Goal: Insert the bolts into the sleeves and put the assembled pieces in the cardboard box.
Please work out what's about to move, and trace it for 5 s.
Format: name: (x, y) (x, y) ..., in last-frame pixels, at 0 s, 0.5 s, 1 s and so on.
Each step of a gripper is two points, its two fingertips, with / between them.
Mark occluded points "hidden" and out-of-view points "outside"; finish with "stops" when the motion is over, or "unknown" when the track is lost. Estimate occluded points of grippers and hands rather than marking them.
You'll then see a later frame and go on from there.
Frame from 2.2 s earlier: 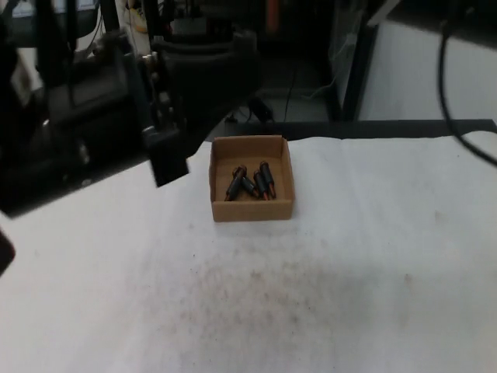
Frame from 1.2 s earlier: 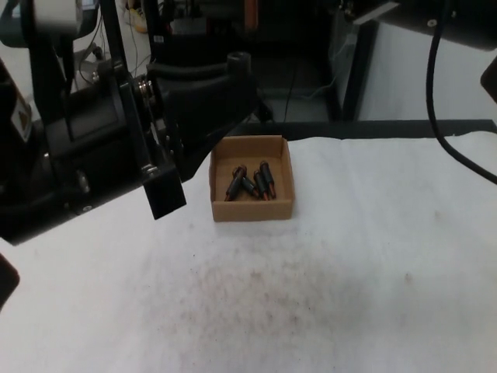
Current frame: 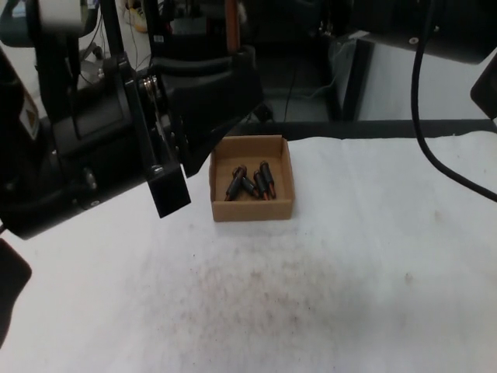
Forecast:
rusty bolt: (232, 18) (237, 17) (235, 16) (231, 17) (231, 41) (231, 56) (231, 59) (231, 72) (231, 82) (232, 102) (228, 114)
black sleeve: (244, 78) (246, 79) (240, 77) (230, 74) (230, 71) (231, 68) (231, 67) (230, 64) (230, 65) (232, 89) (228, 107)
left gripper: (260, 86)/(241, 72) (263, 87)/(244, 72) (256, 85)/(238, 70) (245, 80)/(229, 67) (246, 77)/(230, 64) (248, 73)/(230, 61) (248, 72)/(230, 60) (246, 69)/(229, 56) (245, 69)/(229, 55) (247, 94)/(231, 80) (241, 112)/(227, 100)
right gripper: (225, 0)/(238, 0) (230, 0)/(241, 0) (229, 0)/(241, 0) (227, 0)/(238, 0) (223, 12)/(236, 10) (222, 20)/(236, 17) (222, 21)/(236, 18) (218, 30)/(234, 27) (216, 29)/(235, 31) (226, 13)/(251, 18) (252, 0)/(276, 4)

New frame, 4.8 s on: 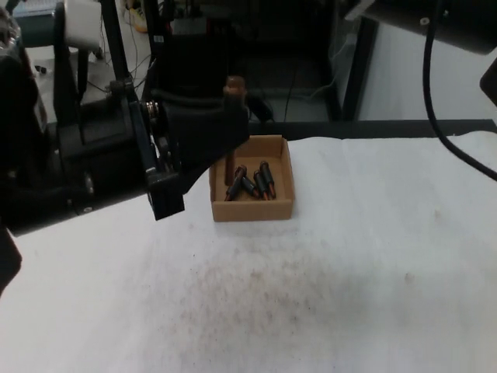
rusty bolt: (232, 128) (221, 92) (239, 112) (243, 149) (249, 171) (251, 176) stops
black sleeve: (233, 120) (221, 86) (240, 109) (244, 147) (249, 168) (251, 174) stops
assembled bolt and sleeve: (267, 178) (267, 178) (267, 178) (268, 179) (272, 179) (278, 177) (275, 178) stops
left gripper: (248, 127)/(233, 113) (231, 89)/(218, 80) (246, 113)/(238, 105) (247, 152)/(245, 141) (246, 150)/(249, 136) (218, 110)/(233, 92) (198, 46)/(192, 21) (141, 221)/(125, 186) (87, 336)/(55, 276) (109, 371)/(60, 295) (128, 371)/(76, 301)
right gripper: (241, 0)/(268, 0) (268, 0)/(287, 9) (299, 87)/(309, 82) (305, 104)/(314, 96) (305, 104)/(314, 96) (331, 106)/(339, 98) (429, 126)/(436, 118) (486, 287)/(476, 253) (478, 356)/(473, 313) (462, 371)/(462, 340) (461, 371)/(461, 330)

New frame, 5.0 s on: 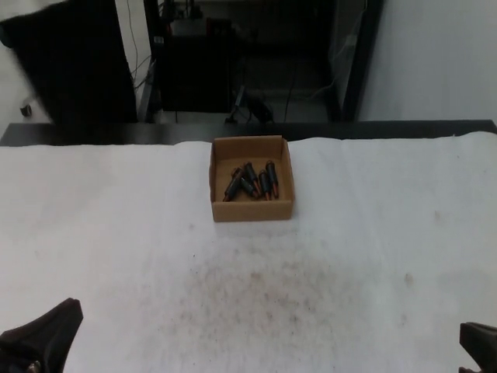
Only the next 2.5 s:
left gripper: (128, 371)/(76, 301) (128, 371)/(79, 308) (136, 371)/(89, 361) (137, 371)/(90, 359) (139, 371)/(91, 357) (140, 371)/(92, 356)
right gripper: (461, 371)/(461, 330) (459, 371)/(461, 330) (439, 371)/(447, 361) (436, 371)/(451, 346) (433, 371)/(456, 332) (431, 371)/(460, 320)

